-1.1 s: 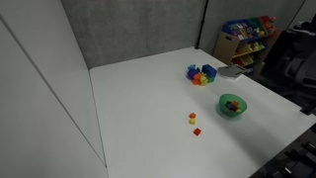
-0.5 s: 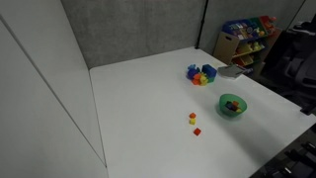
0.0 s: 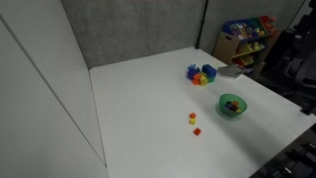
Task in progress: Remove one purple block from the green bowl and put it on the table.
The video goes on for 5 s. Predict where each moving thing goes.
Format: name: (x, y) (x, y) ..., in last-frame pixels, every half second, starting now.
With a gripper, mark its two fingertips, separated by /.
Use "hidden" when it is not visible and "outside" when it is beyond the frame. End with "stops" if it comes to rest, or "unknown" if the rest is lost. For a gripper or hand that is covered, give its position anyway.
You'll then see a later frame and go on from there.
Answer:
gripper: (313, 36)/(298, 44) (293, 46)/(279, 51) (276, 65)/(265, 70) (259, 83)/(250, 88) (250, 96)/(242, 102) (248, 101)/(240, 107) (245, 102)/(237, 107) (245, 104)/(237, 110) (242, 106)/(235, 113) (238, 107)/(235, 111) (237, 107)/(234, 109)

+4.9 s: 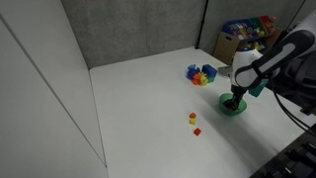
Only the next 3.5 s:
dark purple block: (234, 107) (229, 103) (222, 99) (213, 107) (208, 119) (202, 120) (199, 120) (199, 120)
gripper: (237, 107)/(235, 110) (233, 102)/(231, 105) (225, 96)/(223, 99) (216, 107)/(214, 110) (211, 119)/(210, 122) (210, 111)/(206, 120) (220, 90)/(214, 99) (242, 72)/(232, 79)

